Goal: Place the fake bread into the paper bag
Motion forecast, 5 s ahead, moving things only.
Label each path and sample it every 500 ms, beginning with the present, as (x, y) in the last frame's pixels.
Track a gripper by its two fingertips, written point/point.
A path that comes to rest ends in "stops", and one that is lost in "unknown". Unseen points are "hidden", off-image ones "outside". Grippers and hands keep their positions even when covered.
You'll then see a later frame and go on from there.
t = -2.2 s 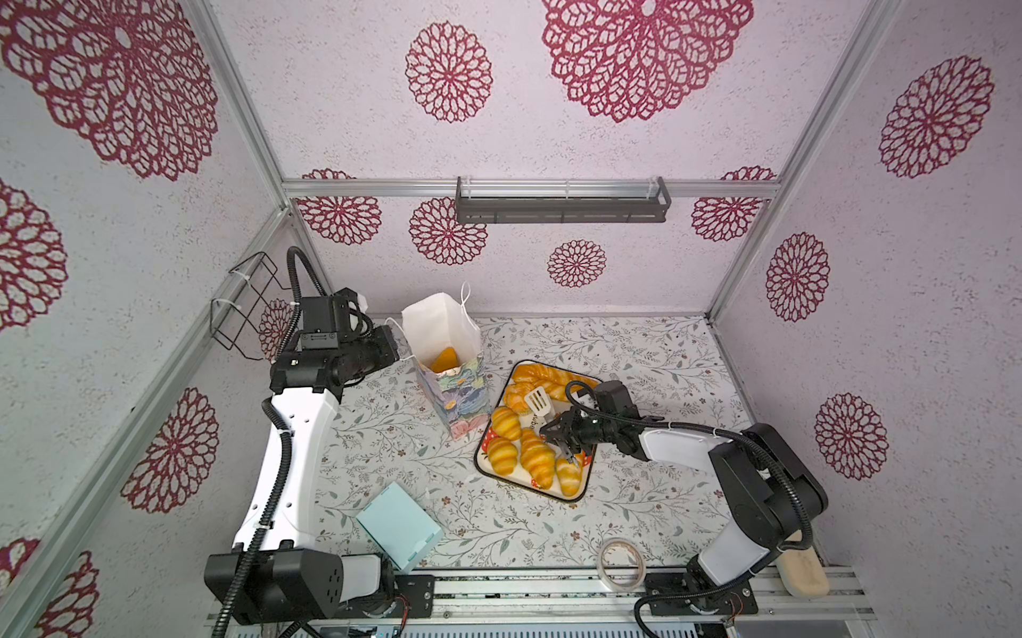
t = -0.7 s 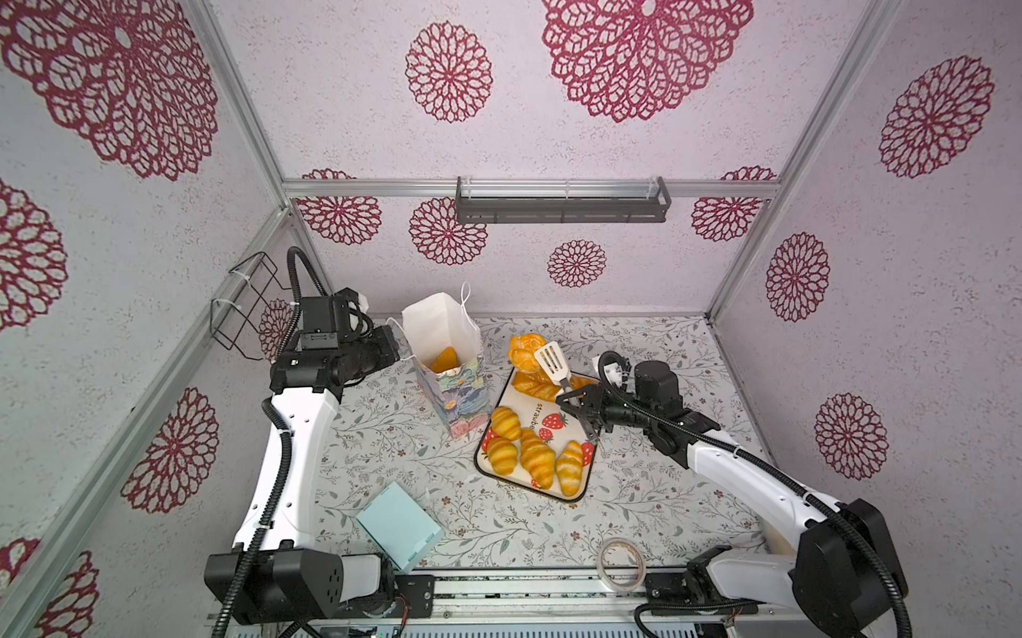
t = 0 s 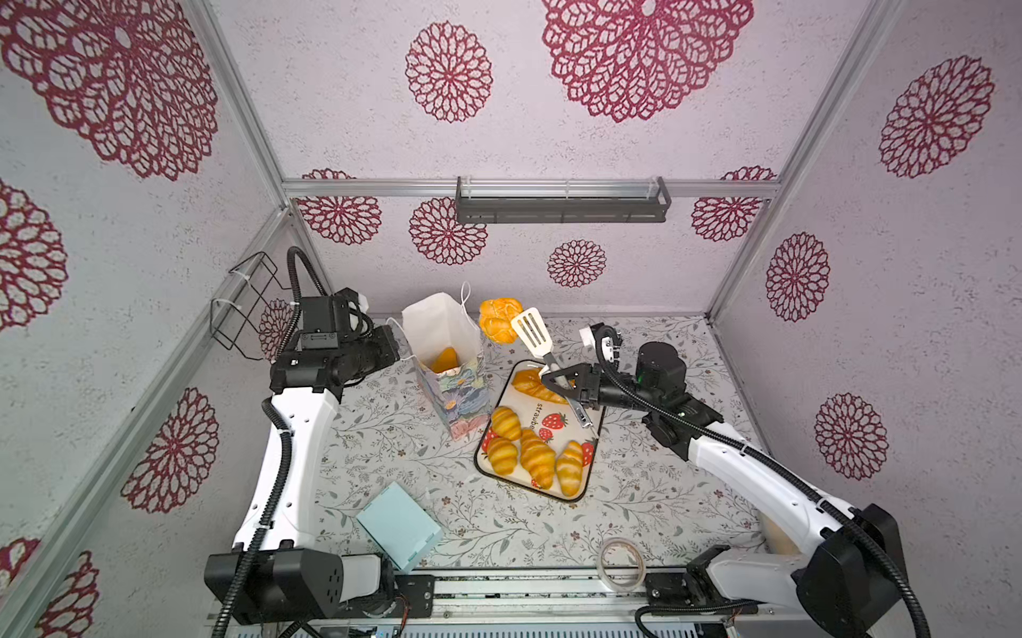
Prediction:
round knotted bun: (500, 321) (470, 316) (445, 301) (435, 309) hidden hidden hidden hidden hidden hidden hidden
robot's right gripper: (542, 380)/(544, 383) (516, 377)/(519, 379) (492, 355)/(495, 359) (477, 357)/(481, 361) (475, 356)/(480, 362) (475, 356)/(481, 362) (490, 346)/(496, 352) (523, 353)/(529, 358) (537, 385)/(546, 391) (547, 402)/(560, 406) (545, 425)/(560, 427)

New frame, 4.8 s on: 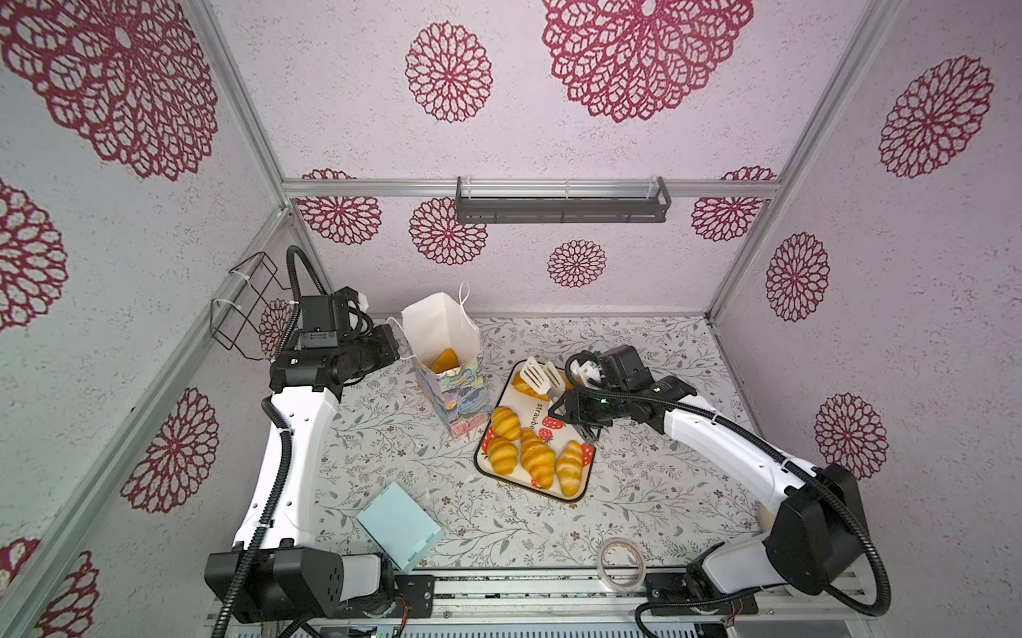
small striped bread roll: (505, 423) (505, 423) (505, 423) (505, 423) (505, 423) (505, 423) (506, 421) (521, 405) (532, 372) (533, 349) (517, 331)
robot's right gripper: (549, 414)/(563, 417) (541, 435)/(558, 435) (531, 443)/(551, 441) (524, 448)/(545, 445) (522, 450)/(542, 445) (522, 452)/(542, 446) (526, 450)/(542, 445) (537, 436)/(553, 432) (548, 411)/(564, 409) (548, 394)/(563, 392) (540, 385)/(554, 382)

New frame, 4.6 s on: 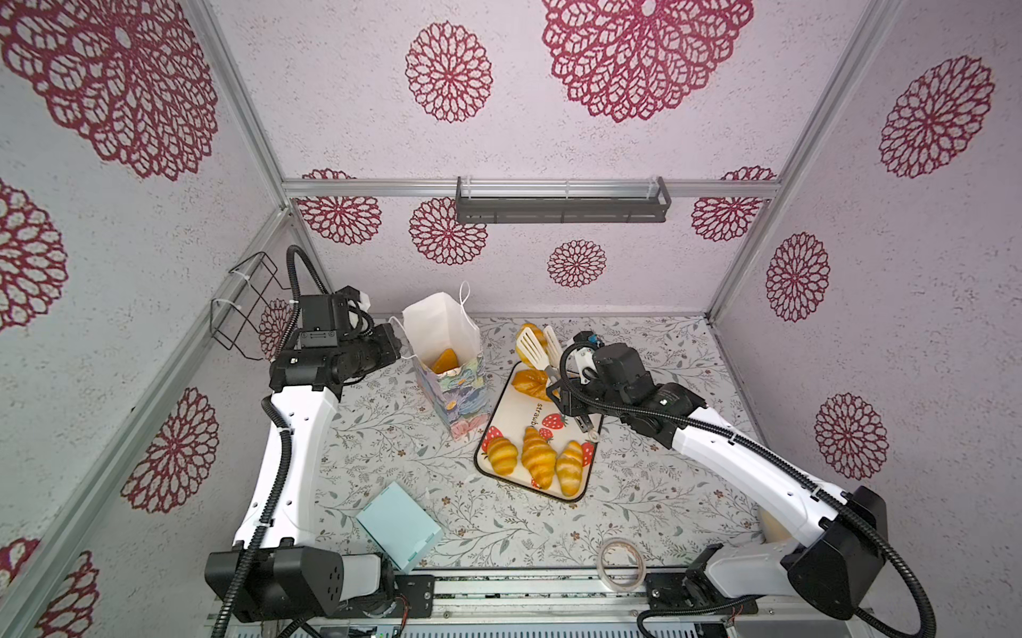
small striped bread roll: (533, 345) (513, 328) (490, 314) (463, 313) (439, 314) (429, 312) (438, 307) (446, 328) (447, 364) (450, 364) hidden
robot's right gripper: (548, 391)/(563, 390) (537, 382)/(551, 380) (511, 368)/(525, 365) (484, 363)/(497, 359) (465, 361)/(478, 358) (452, 353)/(467, 350) (464, 345)/(479, 342) (466, 344)/(484, 342) (466, 344)/(484, 342) (468, 343)/(485, 339) (480, 327)/(499, 323)

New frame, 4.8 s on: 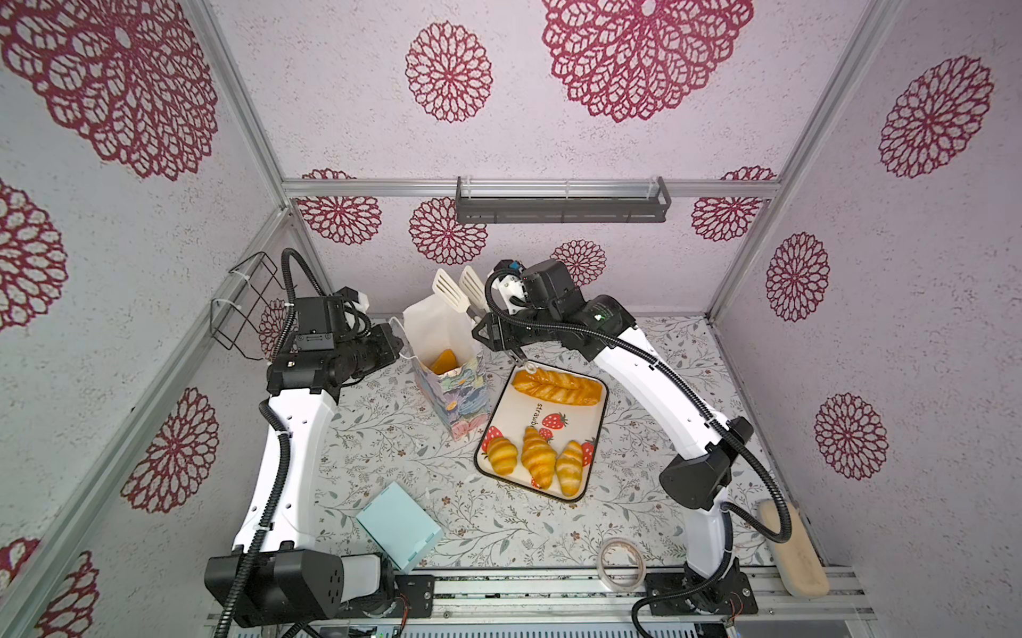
robot's right gripper: (474, 333)/(492, 329) (496, 340)/(515, 335) (531, 375)/(550, 371) (545, 419)/(564, 415) (543, 446)/(562, 440) (536, 465)/(555, 457) (529, 480)/(549, 471) stops

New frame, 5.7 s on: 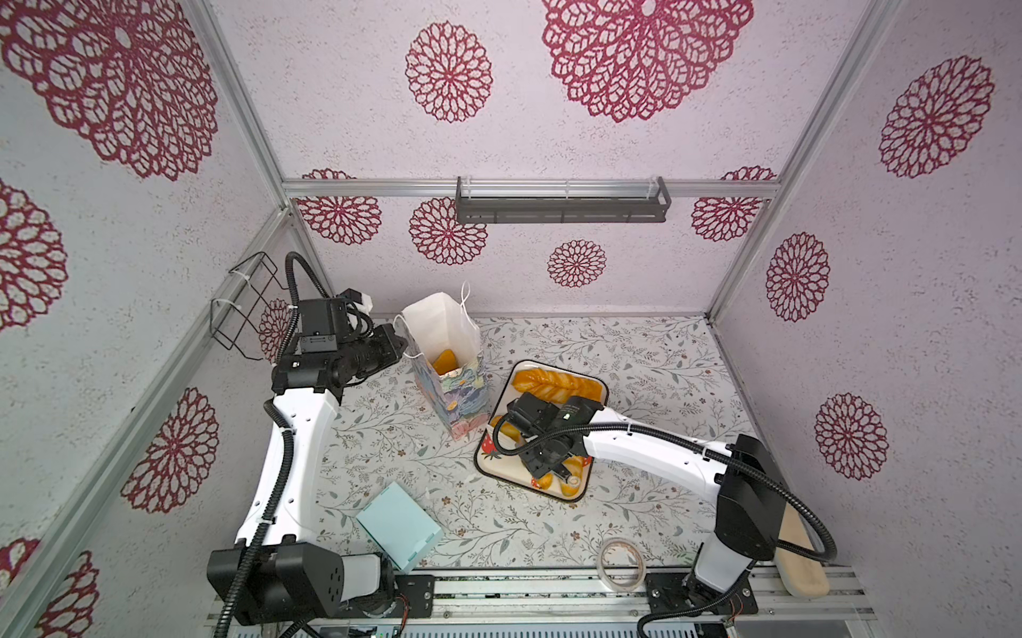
short plump croissant: (516, 427) (527, 402) (529, 384) (526, 362) (519, 339) (504, 320) (474, 319) (460, 329) (452, 338) stops
robot's right gripper: (531, 465)/(546, 454) (542, 442)/(559, 435) (549, 428)/(565, 423) (548, 405)/(563, 401) (542, 387)/(558, 382) (530, 368)/(545, 363) (505, 370)/(520, 363) (491, 377)/(507, 370) (483, 386)/(499, 378) stops

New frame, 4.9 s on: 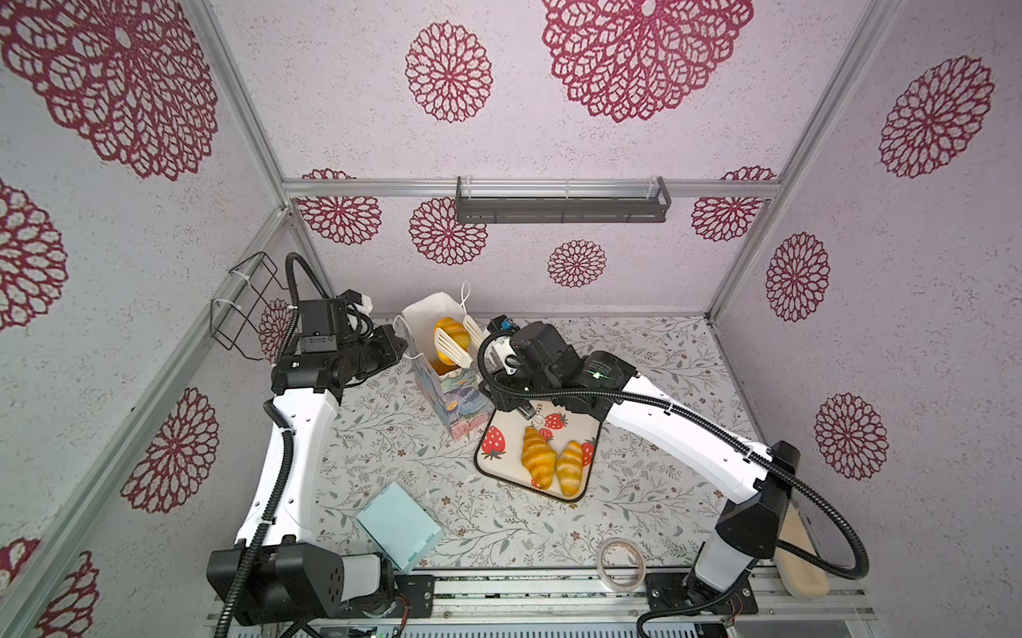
robot's right gripper: (480, 389)/(498, 379) (477, 389)/(498, 378) (482, 391)/(503, 381) (505, 401)/(527, 391) (539, 428)/(560, 419) (549, 452)/(570, 443) (560, 470)/(581, 461) (561, 479)/(583, 470) (560, 488)/(583, 477) stops

